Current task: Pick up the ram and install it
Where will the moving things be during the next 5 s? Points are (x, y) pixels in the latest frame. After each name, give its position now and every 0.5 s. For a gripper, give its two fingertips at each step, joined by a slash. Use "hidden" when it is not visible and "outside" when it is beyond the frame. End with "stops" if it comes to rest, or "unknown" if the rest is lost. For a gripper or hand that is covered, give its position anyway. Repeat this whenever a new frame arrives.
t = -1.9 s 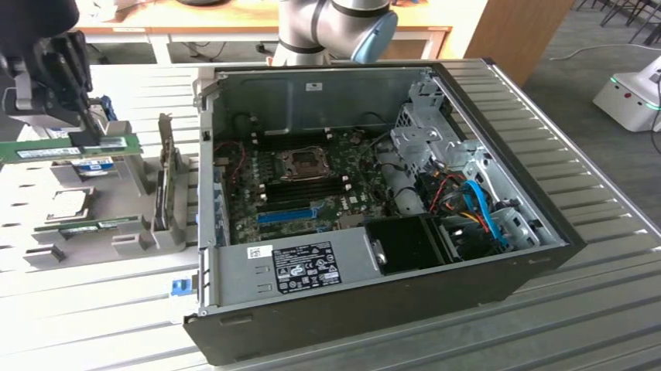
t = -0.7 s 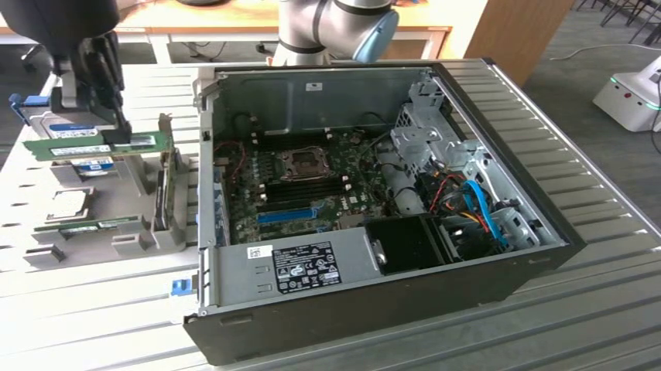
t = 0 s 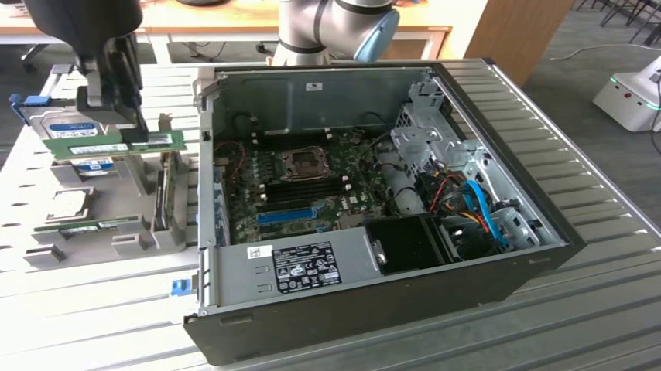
green RAM stick: (115, 145) (130, 144) (145, 142) (161, 141) (173, 140) (186, 140) (201, 139) (215, 138) (227, 137) (240, 136) (256, 135)
robot gripper: (135, 142)/(137, 137) (149, 141)/(151, 136) (163, 140)/(165, 135) (180, 139)/(182, 134) (192, 138)/(194, 133) (205, 138)/(207, 132) (220, 137)/(221, 132) (234, 136)/(235, 130) (246, 135)/(247, 130) (260, 133)/(260, 128) (276, 132)/(276, 127)

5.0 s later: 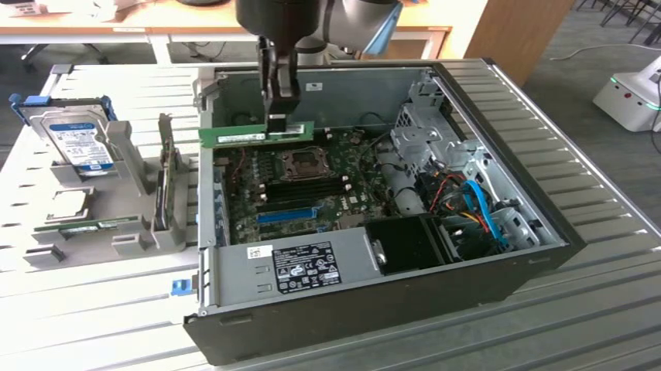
green RAM stick: (256, 135) (268, 134) (279, 134) (290, 133) (301, 131) (310, 131) (315, 131) (317, 130) (317, 128) stops
robot gripper: (276, 132)/(276, 127) (288, 131)/(288, 126) (299, 130)/(299, 125) (311, 130)/(311, 125) (322, 128)/(322, 123) (331, 128)/(330, 123) (336, 128)/(336, 123) (338, 127)/(337, 121) (338, 125)/(337, 120) stops

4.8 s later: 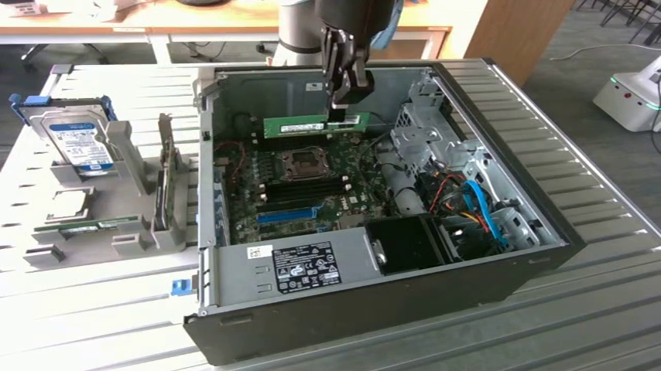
green RAM stick: (316, 126) (315, 123) (313, 120) (312, 116) (312, 114) (311, 112) (311, 113) (311, 116) (310, 119) (310, 122) (310, 125)
robot gripper: (337, 122)/(336, 116) (335, 119)/(334, 114) (334, 115)/(333, 111) (333, 112)/(332, 108) (332, 110)/(331, 106) (331, 108)/(330, 104) (330, 108)/(329, 104) (330, 112)/(329, 108) (329, 115)/(328, 111) (329, 118)/(328, 114) (328, 122)/(327, 117)

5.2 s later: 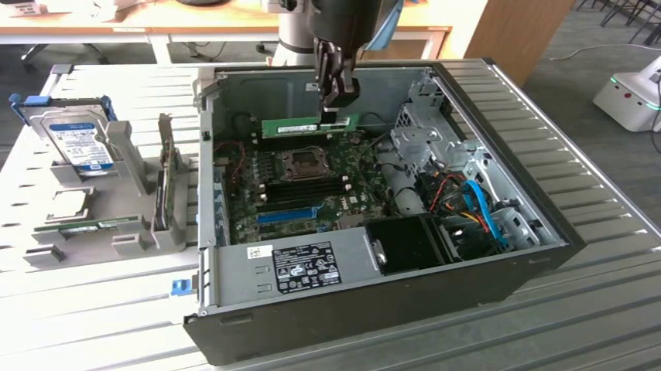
green RAM stick: (310, 127) (309, 129) (309, 131) (309, 132) (309, 133) (309, 133) (309, 135) (309, 139) (309, 141) stops
robot gripper: (328, 124)/(327, 120) (328, 126)/(327, 122) (327, 128)/(326, 123) (327, 129)/(326, 125) (327, 130)/(326, 125) (327, 130)/(326, 126) (327, 132)/(326, 128) (326, 136)/(325, 132) (326, 139)/(325, 135) stops

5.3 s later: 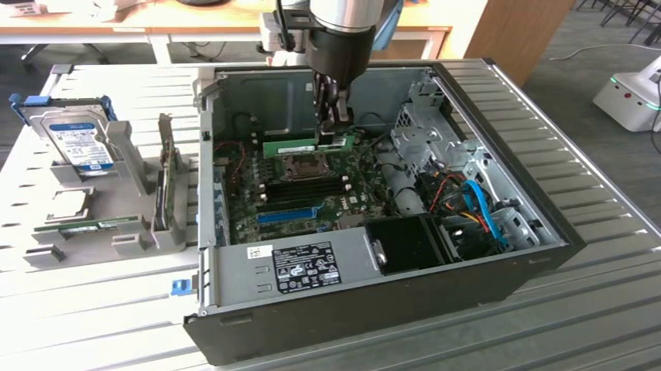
green RAM stick: (308, 146) (307, 149) (307, 151) (307, 153) (307, 157) (306, 159) (306, 161) (306, 164) (306, 166) stops
robot gripper: (325, 144)/(324, 140) (325, 147)/(324, 142) (325, 149)/(324, 145) (324, 151)/(323, 147) (324, 154)/(323, 150) (324, 157)/(323, 153) (323, 159)/(322, 155) (323, 162)/(322, 158) (323, 164)/(322, 160) stops

